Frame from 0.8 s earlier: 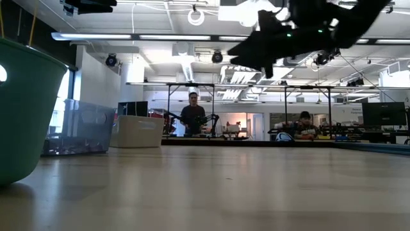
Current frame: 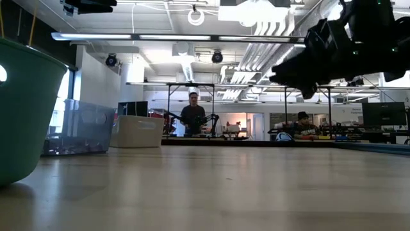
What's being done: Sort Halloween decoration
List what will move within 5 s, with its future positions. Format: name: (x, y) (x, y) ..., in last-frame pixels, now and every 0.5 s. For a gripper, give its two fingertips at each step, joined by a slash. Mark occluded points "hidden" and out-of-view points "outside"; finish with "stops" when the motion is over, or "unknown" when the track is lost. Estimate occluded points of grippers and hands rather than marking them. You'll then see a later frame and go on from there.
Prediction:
robot's right gripper: (271, 71)/(269, 79) (271, 85)/(273, 93) (271, 87)/(274, 95) (287, 122)/(290, 126) (284, 80)/(287, 88) (296, 56)/(297, 64) (309, 38)/(308, 46) (318, 37)/(316, 45) (319, 38)/(317, 46) (318, 39)/(315, 47) (317, 49)/(314, 56)

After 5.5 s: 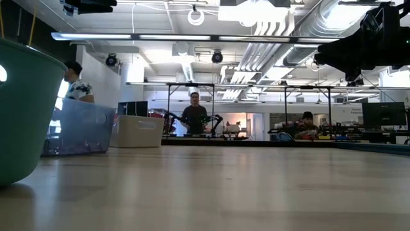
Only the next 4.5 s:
robot's left gripper: (114, 10)/(117, 5) (114, 10)/(116, 5) (101, 38)/(101, 32) (104, 59)/(103, 53) (107, 68)/(105, 61) (104, 63)/(97, 55) stops

